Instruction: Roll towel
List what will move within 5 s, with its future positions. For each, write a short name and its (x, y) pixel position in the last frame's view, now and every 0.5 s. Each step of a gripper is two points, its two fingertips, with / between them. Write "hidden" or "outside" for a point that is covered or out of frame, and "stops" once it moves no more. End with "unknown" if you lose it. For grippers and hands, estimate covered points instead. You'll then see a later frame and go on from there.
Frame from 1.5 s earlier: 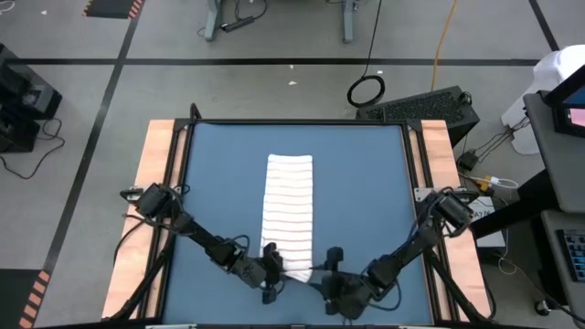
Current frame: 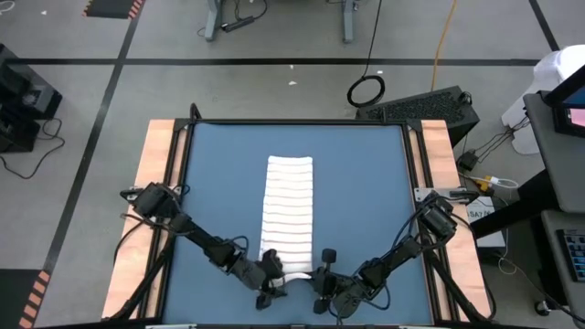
robot's left gripper: (286, 282)/(285, 297) (267, 272)/(266, 290) (266, 271)/(265, 289) (268, 273)/(266, 287) (267, 278)/(267, 279) (267, 281)/(268, 282) (264, 278)/(264, 278) (266, 280)/(267, 281) (266, 279)/(267, 282) (263, 270)/(264, 282) (268, 279)/(264, 301)
robot's right gripper: (299, 272)/(299, 272) (298, 268)/(298, 268) (297, 268)/(297, 268) (297, 267)/(297, 267) (298, 273)/(298, 273) (298, 283)/(298, 280) (304, 297)/(304, 287) (298, 291)/(298, 279) (297, 281)/(299, 270) (299, 280)/(300, 275) (299, 279)/(300, 276)

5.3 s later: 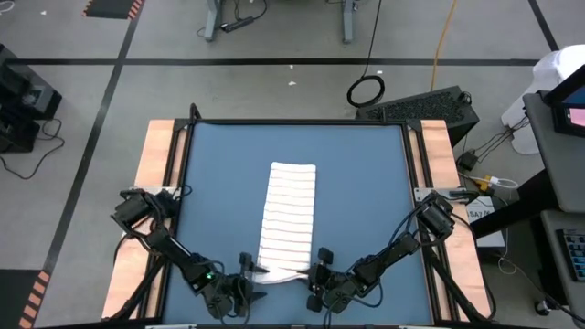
robot's left gripper: (270, 272)/(267, 294) (272, 272)/(271, 288) (270, 279)/(270, 281) (270, 283)/(270, 285) (270, 284)/(270, 286) (270, 284)/(270, 286) (270, 282)/(270, 291) (265, 274)/(263, 295) (268, 284)/(266, 304) (269, 278)/(268, 297) (264, 276)/(264, 294)
robot's right gripper: (299, 278)/(300, 275) (299, 278)/(300, 275) (299, 282)/(300, 277) (305, 292)/(307, 280) (298, 288)/(299, 276) (299, 287)/(301, 277) (300, 284)/(300, 283) stops

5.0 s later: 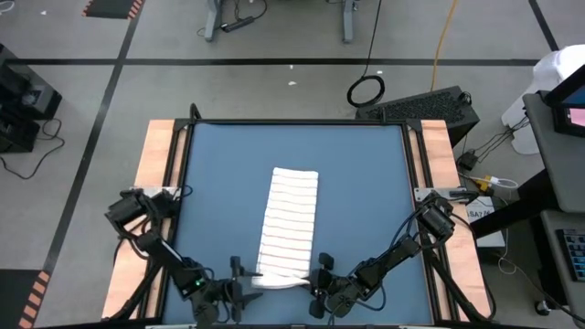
robot's left gripper: (264, 276)/(264, 294) (264, 280)/(264, 297) (267, 278)/(267, 295) (270, 280)/(270, 285) (268, 282)/(269, 285) (269, 278)/(270, 281) (269, 279)/(269, 281) (267, 277)/(268, 285) (264, 283)/(262, 301) (268, 276)/(267, 293) (271, 273)/(271, 286)
robot's right gripper: (299, 280)/(299, 280) (299, 280)/(299, 280) (299, 280)/(299, 280) (300, 284)/(301, 279) (306, 298)/(307, 285) (298, 292)/(300, 279) (295, 286)/(297, 277) stops

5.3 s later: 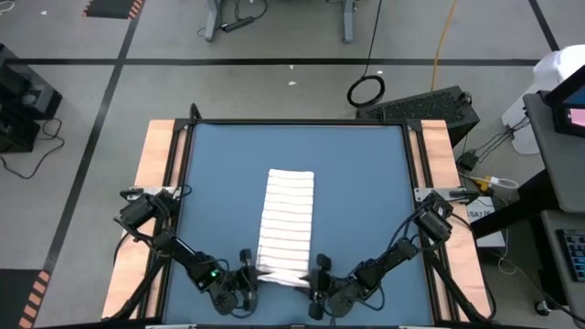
robot's left gripper: (272, 277)/(272, 279) (273, 281)/(273, 283) (272, 282)/(273, 284) (272, 282)/(272, 285) (272, 282)/(272, 285) (270, 283)/(271, 289) (258, 268)/(258, 288) (267, 275)/(266, 293) (268, 271)/(266, 284) (266, 272)/(266, 276) (265, 272)/(265, 276)
robot's right gripper: (296, 289)/(297, 283) (304, 302)/(306, 285) (297, 293)/(299, 279) (296, 289)/(299, 275) (296, 288)/(299, 272) (295, 284)/(297, 275) (295, 286)/(296, 282) (292, 286)/(293, 283) (292, 285)/(293, 282) (298, 298)/(299, 283) (293, 298)/(295, 280)

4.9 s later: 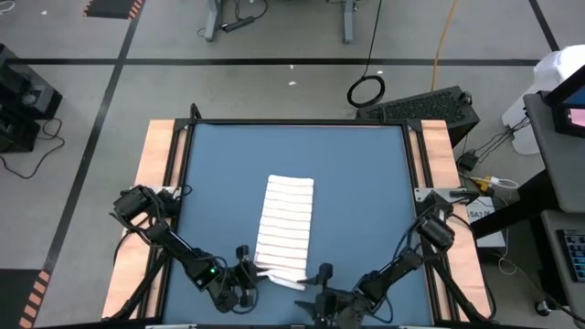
robot's left gripper: (265, 271)/(265, 275) (264, 275)/(265, 279) (264, 275)/(264, 280) (263, 274)/(263, 278) (262, 274)/(262, 279) (256, 269)/(256, 286) (260, 273)/(259, 288) (262, 275)/(260, 290) (265, 280)/(264, 282) (270, 271)/(270, 274) (273, 266)/(274, 269)
robot's right gripper: (295, 301)/(297, 282) (290, 289)/(293, 273) (287, 283)/(291, 268) (288, 280)/(291, 265) (287, 279)/(290, 272) (286, 283)/(288, 279) (284, 285)/(286, 281) (284, 287)/(285, 283) (287, 290)/(289, 281) (296, 297)/(297, 279) (296, 283)/(298, 268)

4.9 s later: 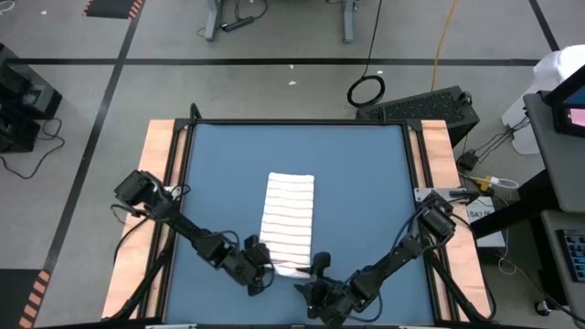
robot's left gripper: (273, 267)/(274, 269) (274, 265)/(274, 268) (274, 265)/(274, 268) (273, 258)/(274, 268) (269, 269)/(267, 282) (272, 257)/(271, 270) (273, 261)/(272, 268) (274, 264)/(274, 268) (277, 263)/(277, 267) (279, 258)/(278, 266) (275, 258)/(274, 274)
robot's right gripper: (295, 285)/(297, 270) (296, 275)/(297, 262) (296, 271)/(298, 260) (298, 270)/(299, 267) (296, 275)/(297, 271) (296, 276)/(297, 272) (303, 280)/(305, 268) (306, 292)/(308, 271) (302, 276)/(306, 257) (302, 269)/(305, 259) (303, 266)/(303, 263)

